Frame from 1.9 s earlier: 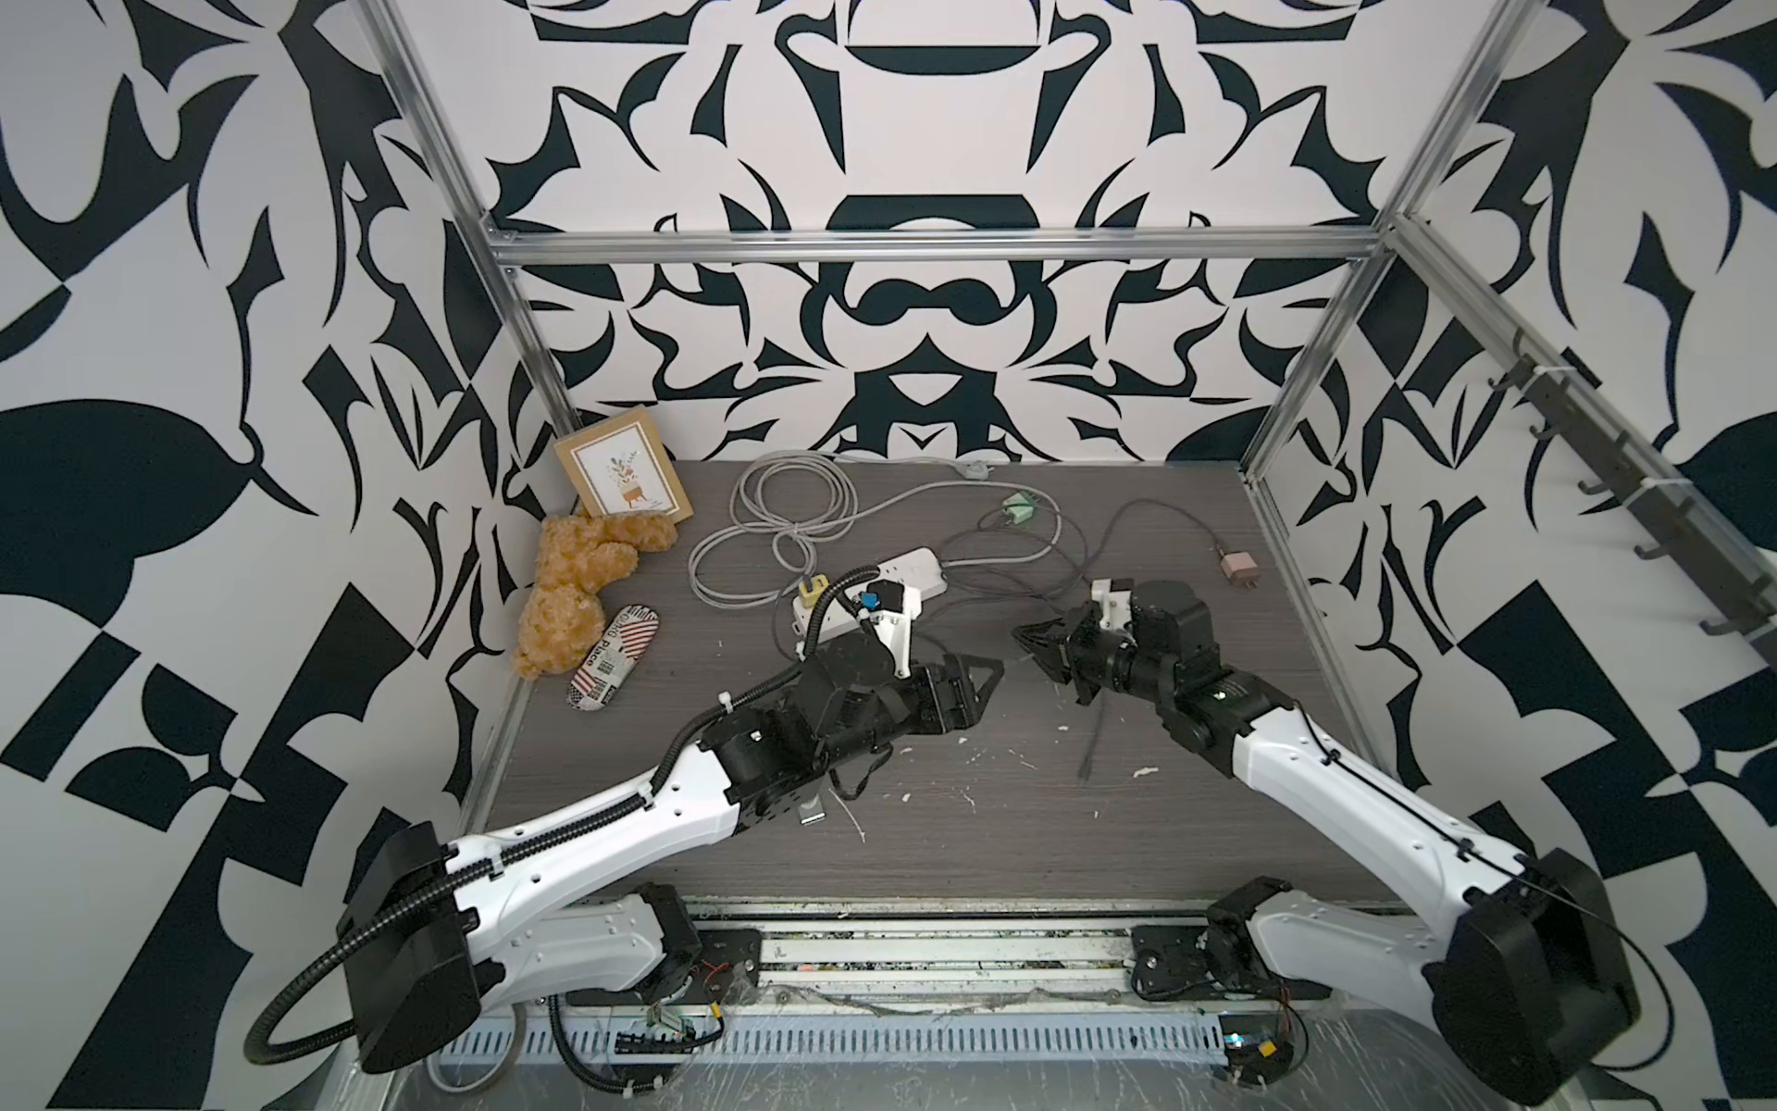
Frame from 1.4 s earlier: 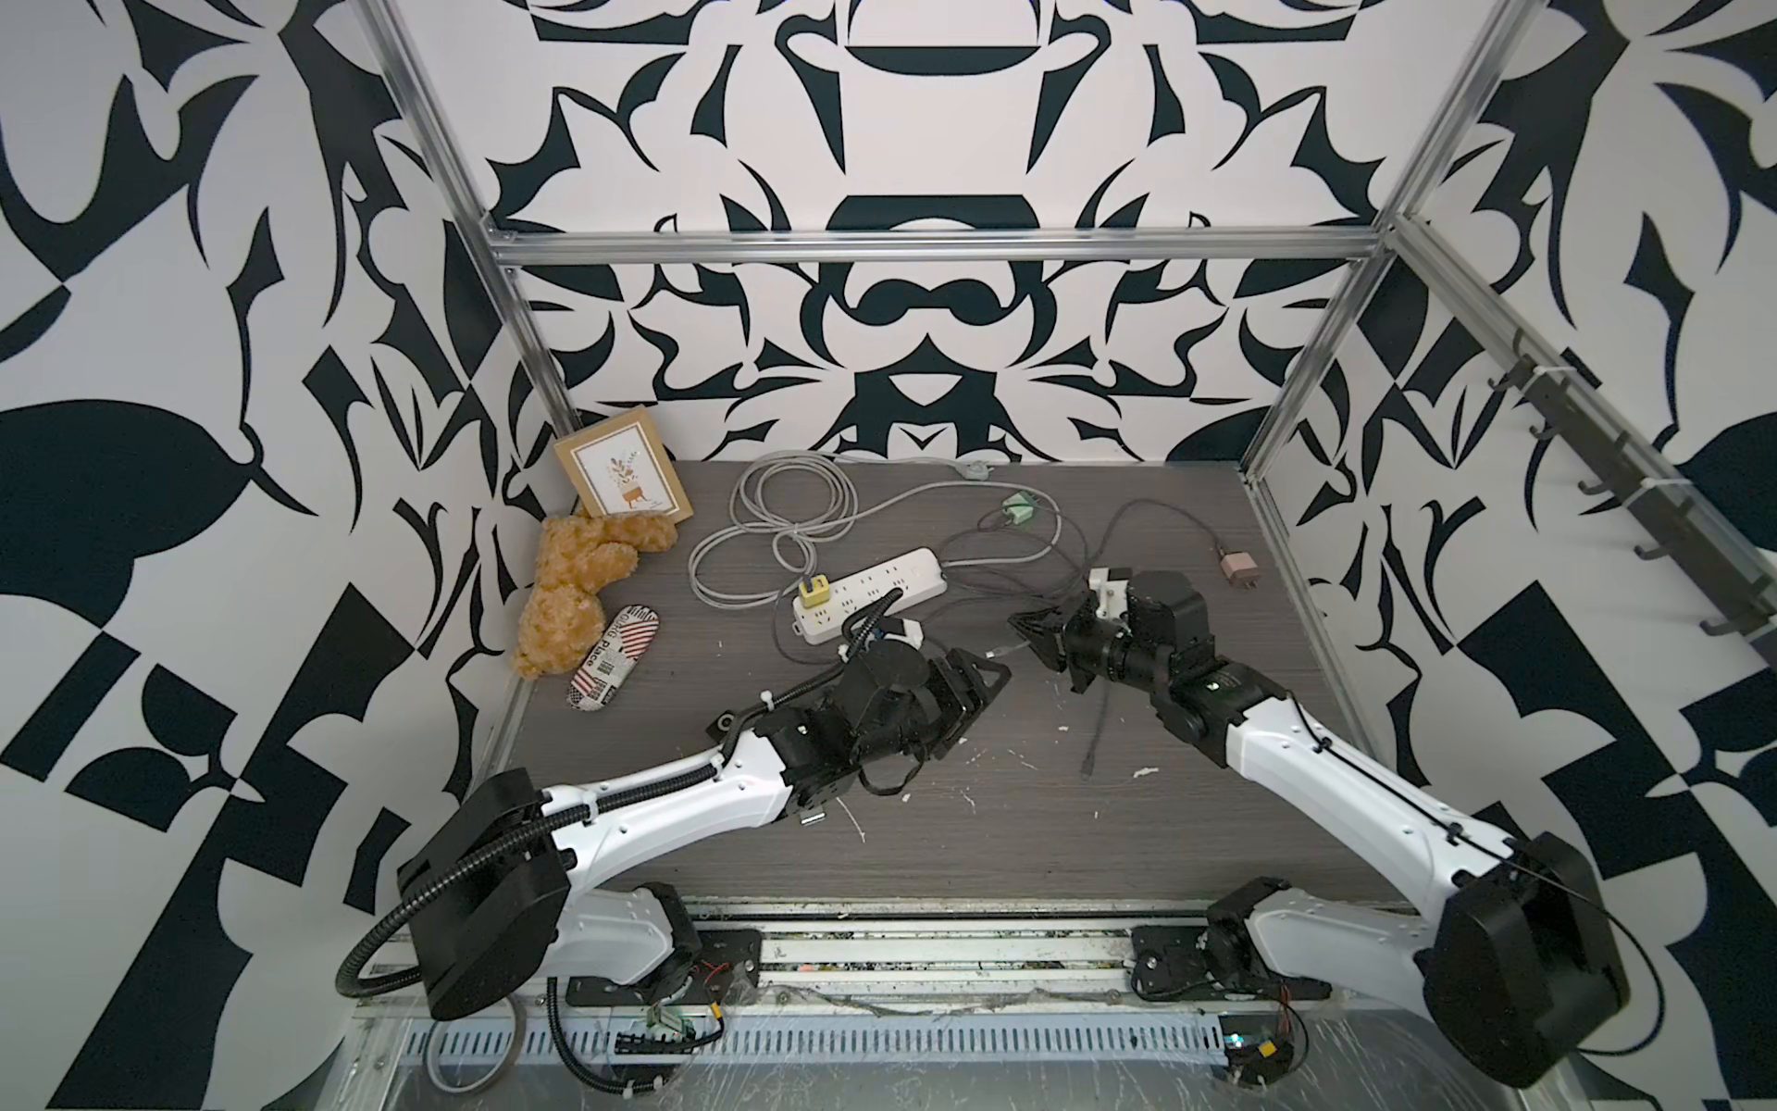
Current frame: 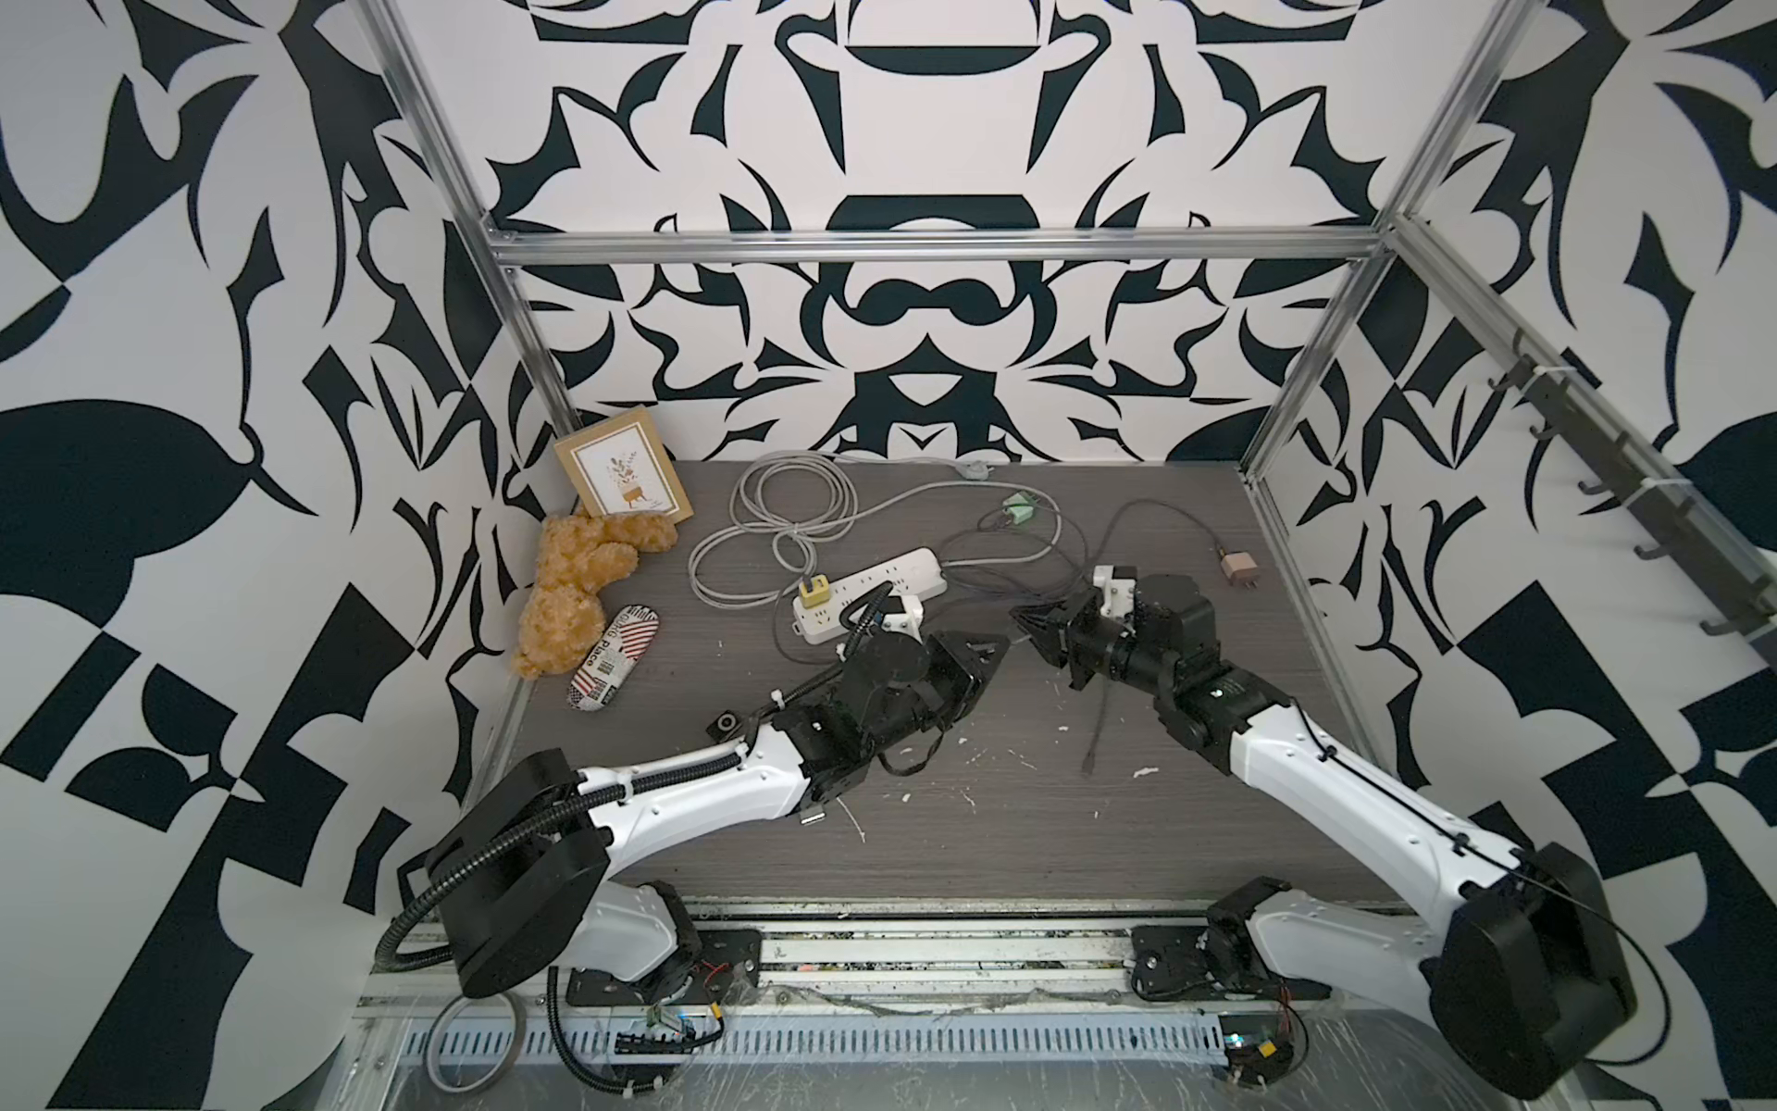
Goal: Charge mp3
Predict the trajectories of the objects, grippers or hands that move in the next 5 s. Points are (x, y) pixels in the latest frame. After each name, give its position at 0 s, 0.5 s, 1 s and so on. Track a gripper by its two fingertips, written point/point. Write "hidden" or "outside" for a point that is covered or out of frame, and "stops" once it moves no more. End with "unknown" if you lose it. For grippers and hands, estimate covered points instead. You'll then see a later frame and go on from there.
robot's left gripper: (999, 652)/(1006, 639) (1002, 637)/(1004, 634) (1001, 631)/(1003, 628) (1006, 628)/(1008, 625) (1011, 627)/(1012, 623) (1011, 627)/(1013, 623) (762, 664)/(805, 612) (784, 784)/(834, 754) (792, 805)/(832, 787) (795, 803)/(826, 790) (795, 809)/(822, 799)
robot's right gripper: (1013, 611)/(1013, 612) (1014, 613)/(1014, 614) (1020, 618)/(1019, 633) (1015, 614)/(1015, 622) (1013, 614)/(1012, 624) (1016, 617)/(1016, 620) (1013, 629)/(1013, 631) (995, 630)/(996, 633) stops

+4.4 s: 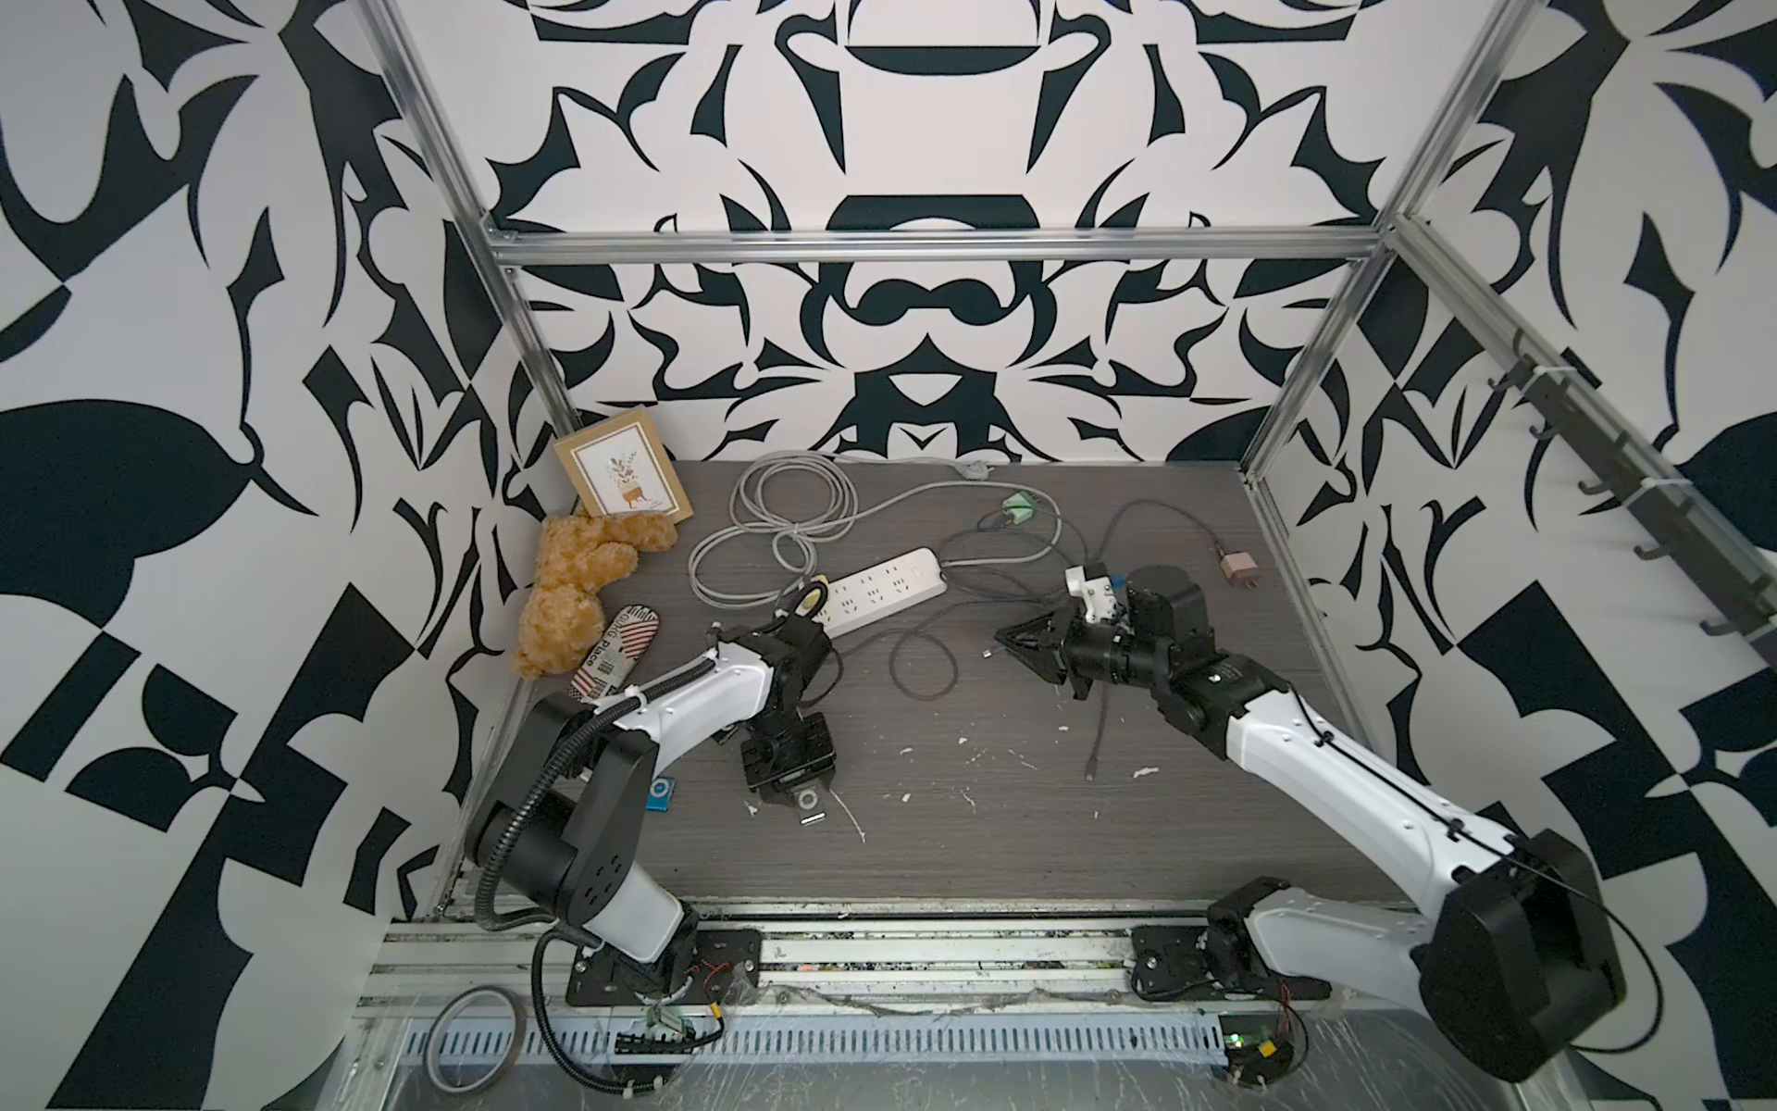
silver mp3 player: (808, 803) (808, 803) (840, 767) (873, 730) (905, 694) (916, 687) stops
robot's left gripper: (795, 803)/(827, 790) (795, 808)/(823, 798) (796, 813)/(819, 804) (807, 797)/(828, 789) (892, 698)/(907, 692) (913, 678)/(925, 671) (915, 675)/(927, 669) (916, 675)/(928, 669) (917, 674)/(929, 668) (917, 679)/(928, 673) (911, 688)/(923, 679)
robot's right gripper: (997, 637)/(998, 639) (999, 644)/(1000, 646) (1000, 645)/(1001, 647) (1000, 645)/(1001, 647) (974, 649)/(975, 649) (949, 667)/(951, 667) (943, 660)/(945, 660) (937, 656)/(939, 656) (934, 656)/(936, 655) (933, 659)/(935, 659) (920, 669)/(922, 668)

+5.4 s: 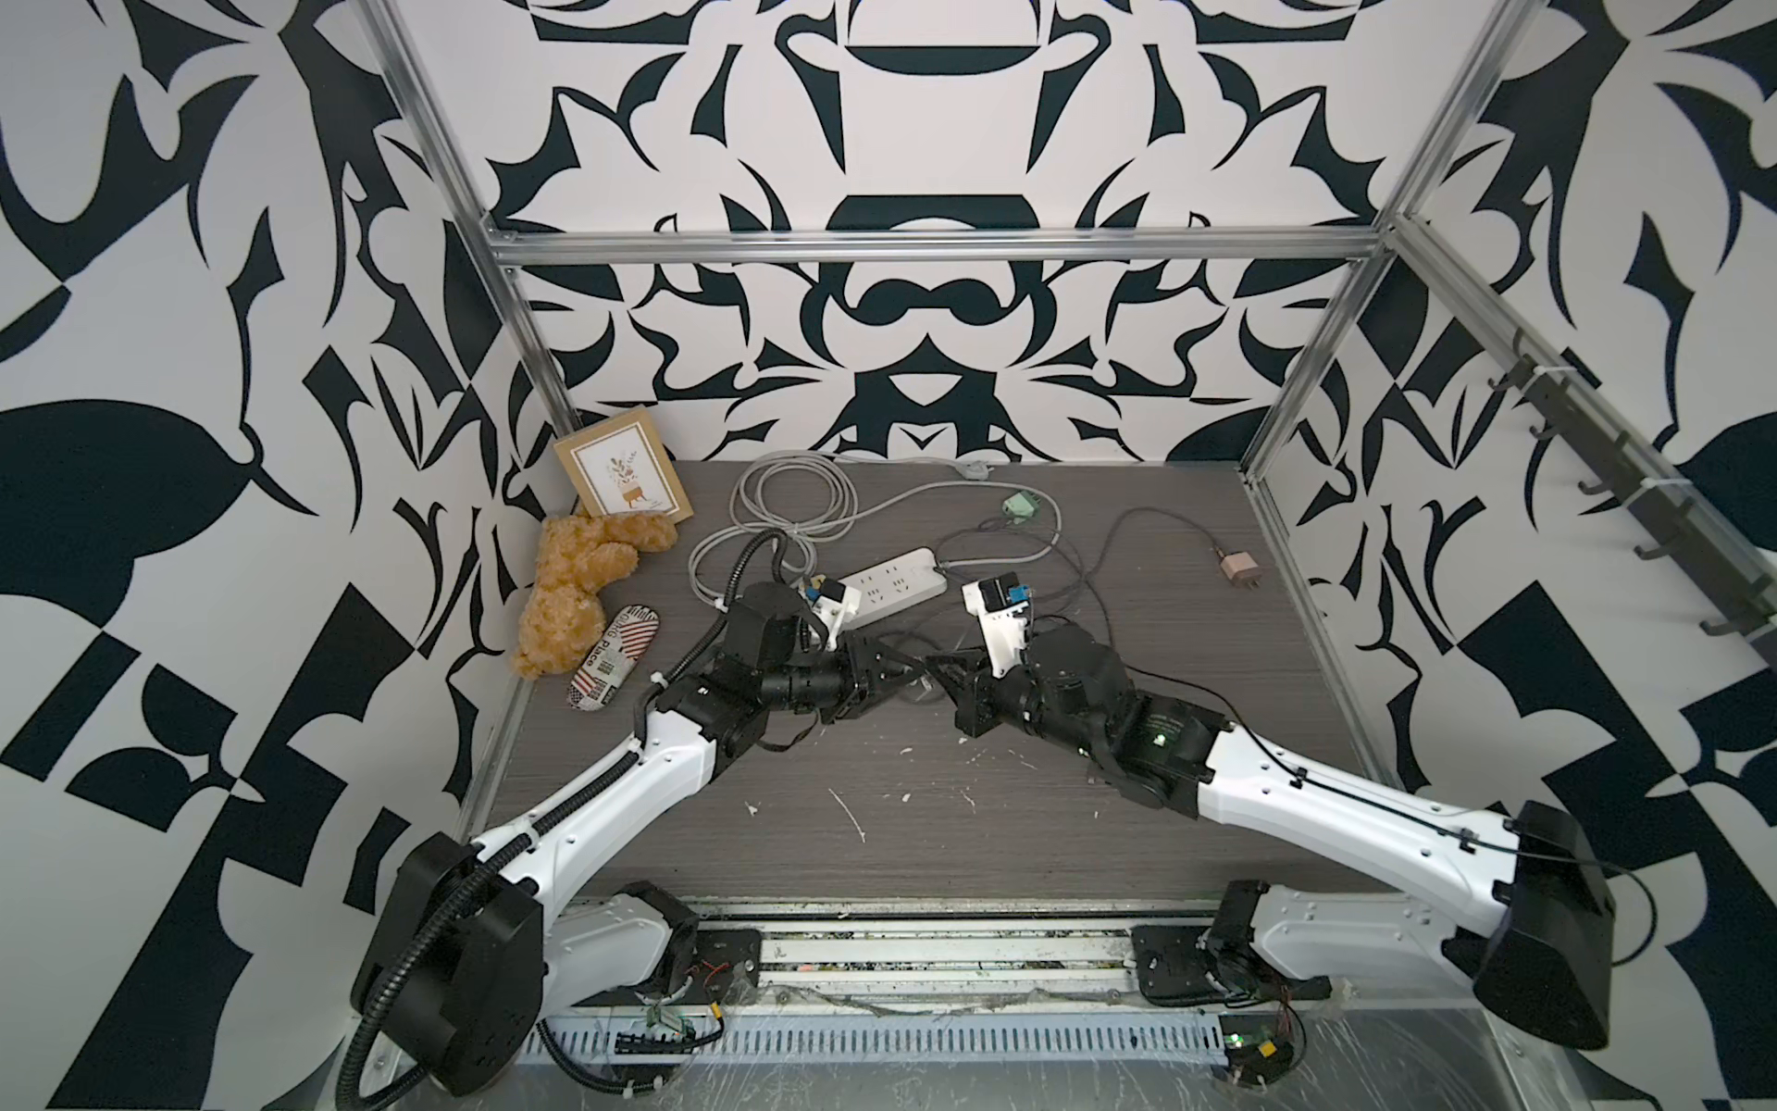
silver mp3 player: (922, 680) (921, 677) (915, 681) (896, 713) (839, 753) (811, 769) stops
pink charger plug: (1238, 564) (1238, 564) (1238, 564) (1238, 564) (1238, 564) hidden (1238, 564) (1238, 564) (1236, 567) (1230, 567) (1119, 554)
dark grey charging cable: (1075, 583) (1075, 583) (1073, 584) (1064, 592) (1041, 608) (1030, 614) (1030, 614) (1030, 614) (1030, 614) (1030, 614) (1015, 629)
robot's left gripper: (915, 681)/(925, 671) (920, 675)/(929, 664) (914, 675)/(924, 664) (890, 721)/(902, 709) (833, 751)/(852, 742) (788, 770)/(831, 763) (840, 617)/(899, 606) (878, 587)/(924, 569) (884, 585)/(927, 566) (888, 593)/(928, 574) (922, 578)/(965, 562)
robot's right gripper: (927, 664)/(929, 663) (930, 661)/(933, 660) (921, 659)/(924, 658) (940, 692)/(977, 687) (1007, 671)/(1051, 684) (1133, 572)/(1179, 596) (1236, 522)/(1282, 544) (1216, 554)/(1260, 567) (1218, 557)/(1262, 565) (1215, 552)/(1238, 558) (1176, 542)/(1197, 555)

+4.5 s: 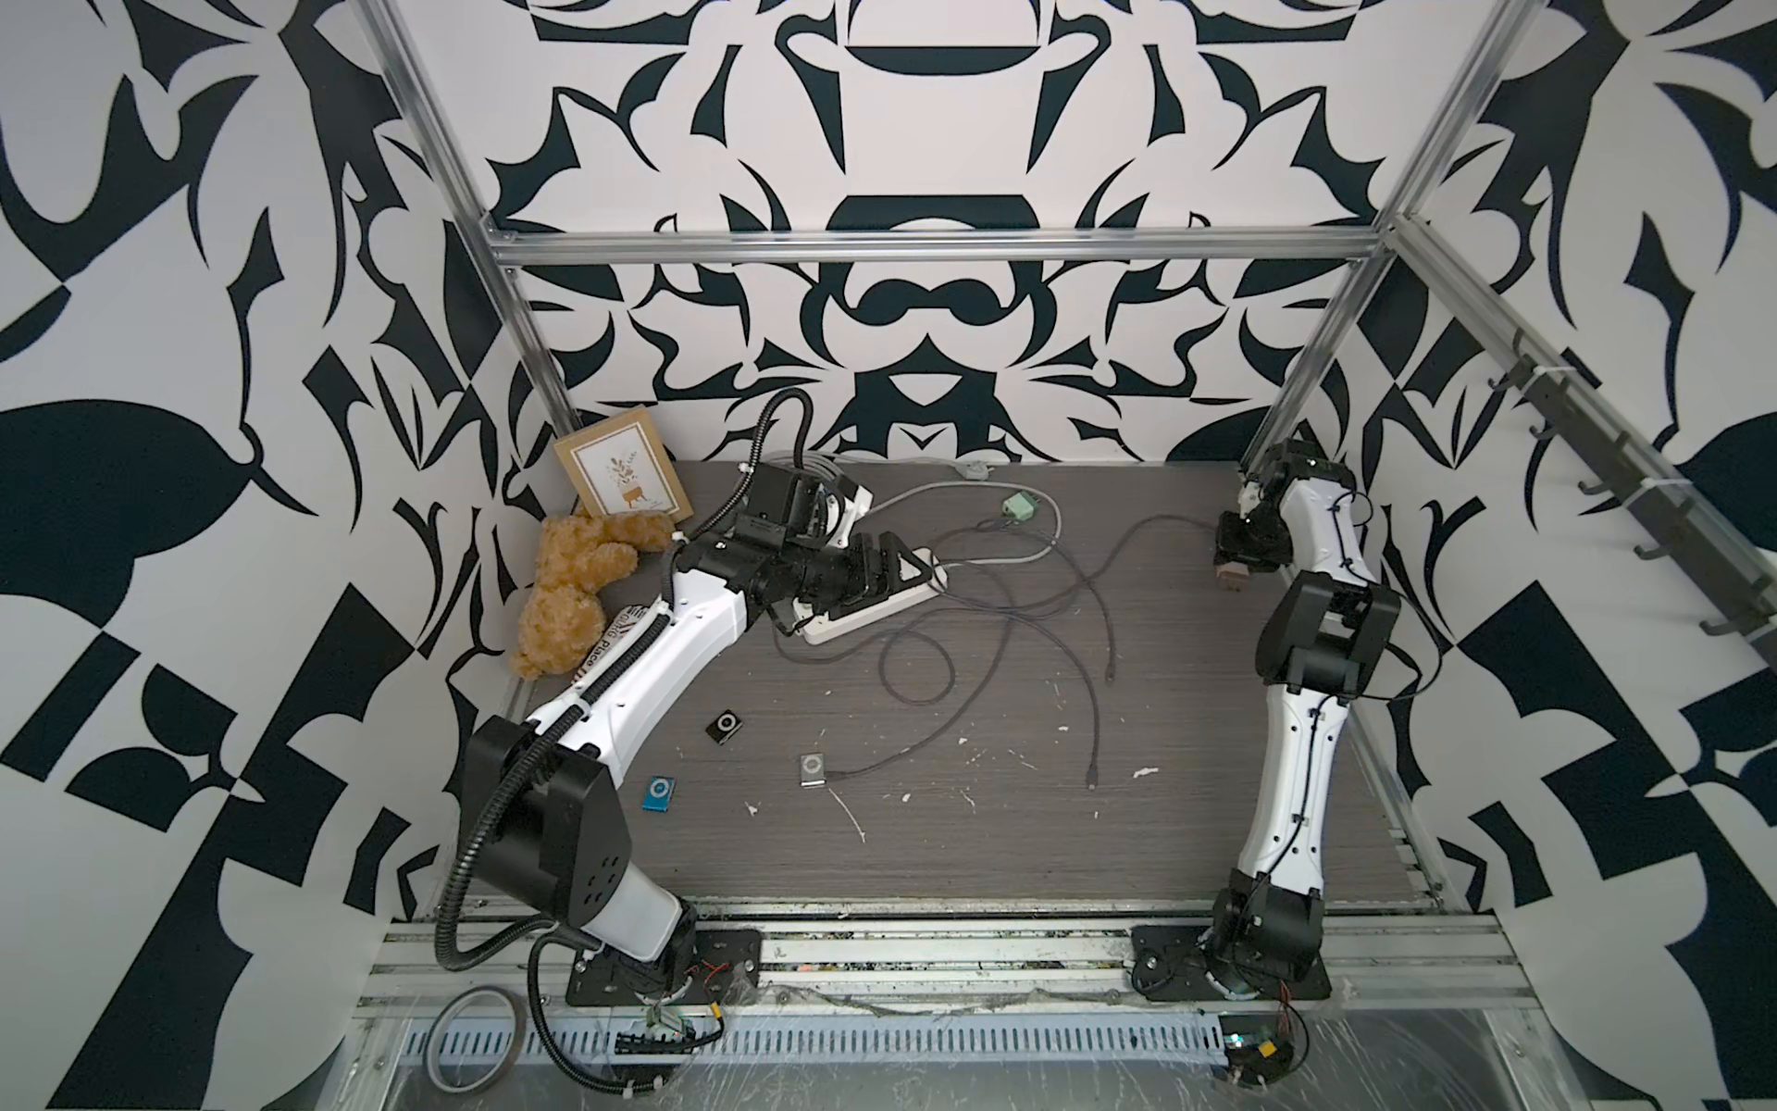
pink charger plug: (1230, 567) (1119, 554) (1032, 547) (1035, 556) (1022, 560) (1013, 562) (1013, 558) (1013, 555) (1013, 567) stops
dark grey charging cable: (1030, 614) (1015, 629) (1002, 642) stops
robot's left gripper: (888, 593)/(928, 574) (922, 578)/(965, 562) (988, 570)/(1023, 568) (1005, 577)/(1035, 577) (1028, 579)/(1054, 578) (1012, 574)/(1029, 570) (1009, 572)/(1018, 573) (998, 561)/(1007, 577) (1008, 569)/(1016, 586) stops
robot's right gripper: (1215, 552)/(1238, 558) (1176, 542)/(1197, 555) (1022, 513)/(1044, 527) (1024, 522)/(1048, 537) (1005, 532)/(1028, 546) (1001, 538)/(1024, 552) (998, 538)/(1021, 551) (1037, 527)/(1061, 542) (1020, 551)/(1045, 567) (1011, 554)/(1032, 567) (1008, 554)/(1024, 565)

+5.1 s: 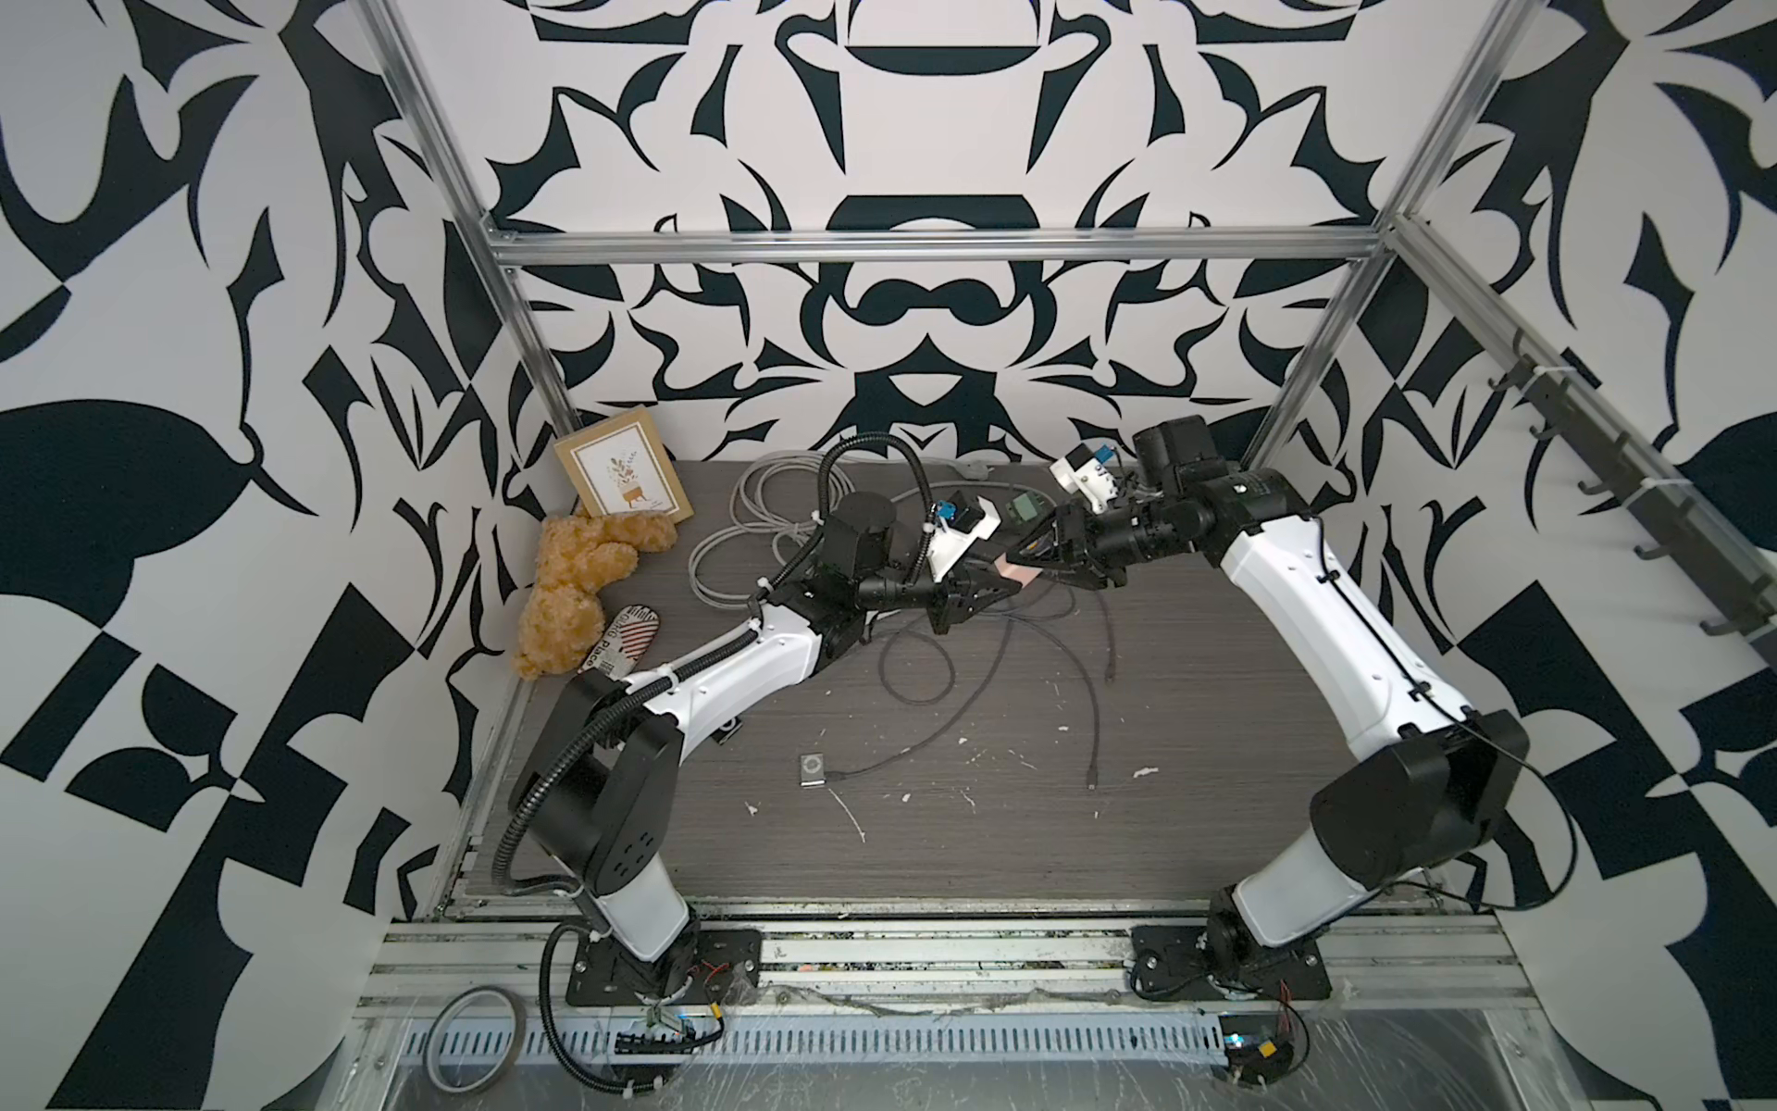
pink charger plug: (1016, 569) (1089, 546) hidden hidden hidden hidden hidden hidden hidden hidden hidden
robot's left gripper: (1013, 569)/(1021, 586) (855, 541)/(902, 543) (775, 566)/(843, 563) (711, 596)/(789, 587) (688, 621)/(769, 609) stops
robot's right gripper: (1007, 555)/(1023, 566) (1079, 532)/(1106, 541) (949, 509)/(975, 508) (838, 545)/(860, 537) (844, 535)/(866, 525) (844, 542)/(867, 532) (849, 556)/(871, 545) (847, 565)/(868, 554) stops

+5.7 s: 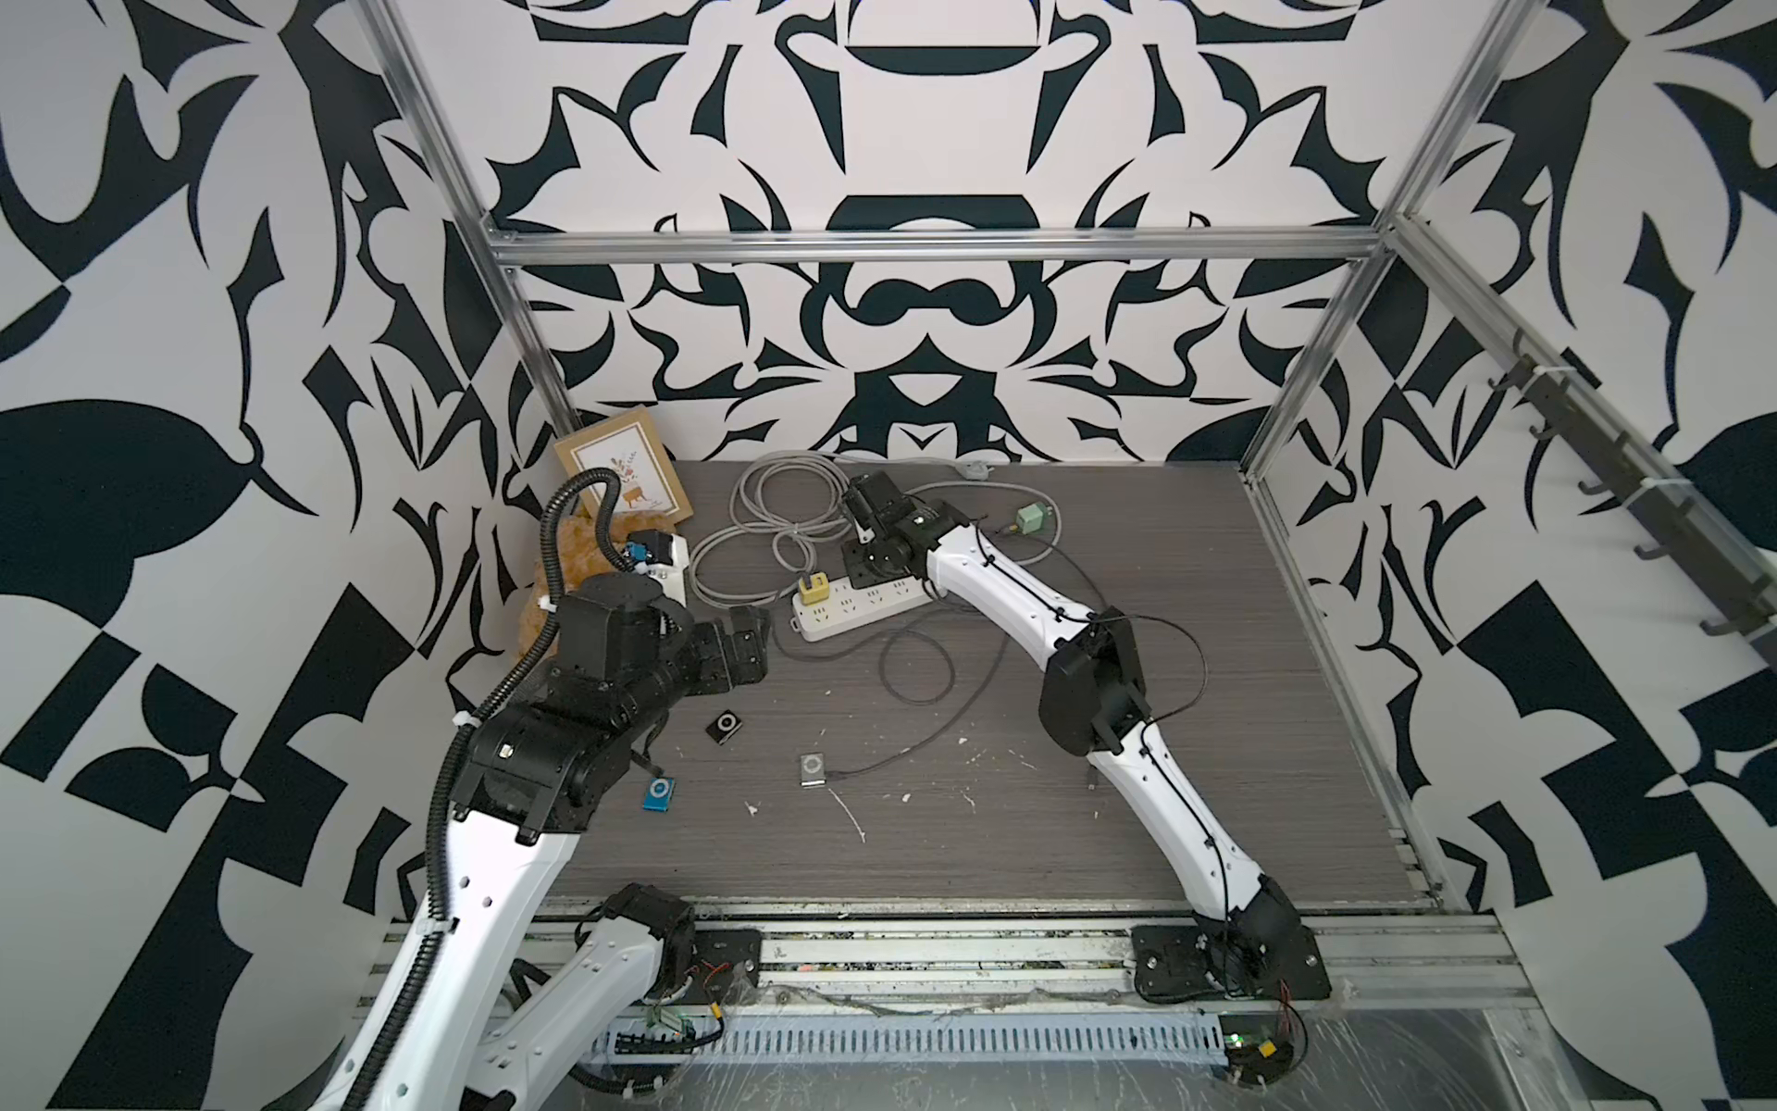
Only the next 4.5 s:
green charger plug: (1030, 517) (1030, 528) hidden (1030, 528) (1030, 528) (1029, 531) (1028, 535) (1010, 545) stops
robot's left gripper: (685, 626)/(767, 616) (681, 624)/(763, 614) (684, 616)/(766, 607) (768, 584)/(835, 587) (782, 592)/(848, 597) (779, 594)/(845, 599) (797, 605)/(859, 606) (899, 594)/(959, 602) (942, 578)/(1000, 583) (971, 557)/(987, 559)
robot's right gripper: (847, 568)/(871, 562) (845, 581)/(884, 579) (860, 599)/(912, 601) (1046, 582)/(1073, 590) (1007, 585)/(1024, 589) (1004, 585)/(1010, 587) (1017, 512)/(1017, 512) (1004, 472)/(1005, 472) (996, 452)/(997, 452) (987, 456)/(987, 456)

